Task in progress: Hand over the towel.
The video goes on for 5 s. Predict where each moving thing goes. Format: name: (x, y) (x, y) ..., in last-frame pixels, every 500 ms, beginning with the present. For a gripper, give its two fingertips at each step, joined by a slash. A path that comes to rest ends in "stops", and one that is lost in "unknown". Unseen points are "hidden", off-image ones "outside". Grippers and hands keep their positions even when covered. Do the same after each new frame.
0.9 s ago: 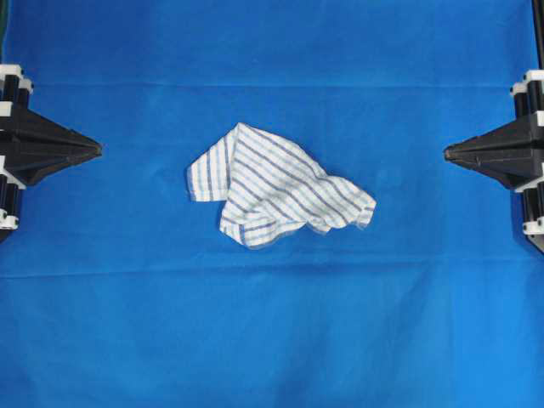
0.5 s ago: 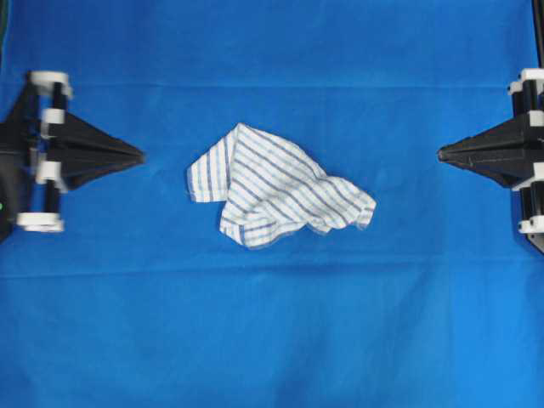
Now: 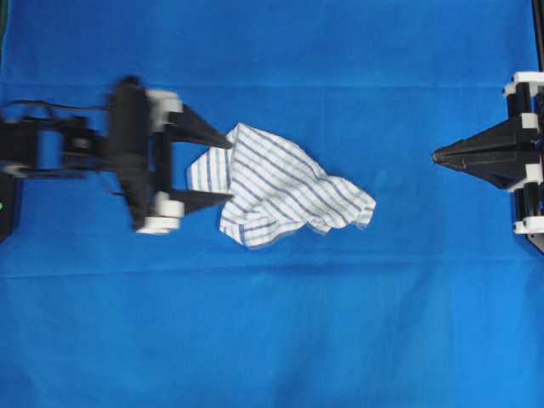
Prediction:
white towel with blue stripes: (275, 187) (275, 187) (280, 187) (297, 185) (287, 164) (283, 162) (265, 162) (247, 162) stops
robot's left gripper: (237, 141)/(238, 201) (272, 175)/(274, 228) (273, 187)/(273, 218) (283, 170)/(283, 177) (264, 137)/(264, 147) (263, 138)/(263, 147) (263, 138)/(263, 148) (263, 138)/(263, 148) (264, 138)/(263, 148) (265, 118)/(264, 165) (190, 90)/(187, 176)
robot's right gripper: (429, 178)/(427, 158) (419, 182)/(417, 163) (416, 183)/(415, 164) (416, 182)/(414, 163) (415, 183)/(413, 164) (382, 193)/(378, 146) (264, 199)/(264, 126) (221, 200)/(222, 127) (223, 177)/(224, 154) (225, 177)/(225, 155) (230, 177)/(231, 155)

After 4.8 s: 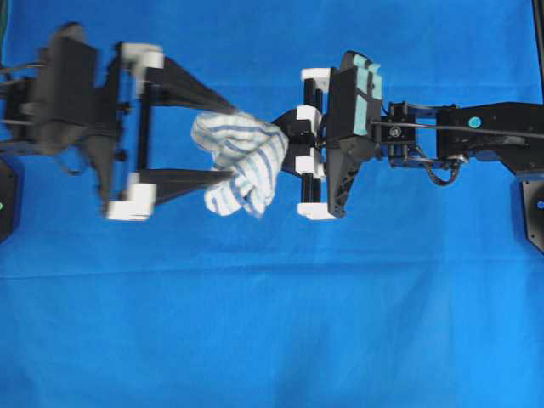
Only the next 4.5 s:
white towel with blue stripes: (241, 161) (247, 163) (261, 173) (269, 191) (265, 197) (261, 197) (257, 197) stops
robot's left gripper: (230, 96)/(228, 180) (146, 88)/(141, 175) (148, 90)/(143, 176) (151, 92)/(147, 177) (156, 94)/(152, 179) (156, 95)/(152, 179) (156, 95)/(152, 179) (157, 96)/(153, 180) (117, 90)/(112, 176) (35, 94)/(34, 172)
robot's right gripper: (228, 177)/(228, 154) (231, 178)/(231, 155) (249, 186)/(250, 165) (275, 203)/(276, 184) (270, 215)/(271, 199) (269, 225)/(273, 188) (278, 206)/(281, 143) (324, 190)/(323, 116) (363, 186)/(361, 110) (448, 192)/(446, 122)

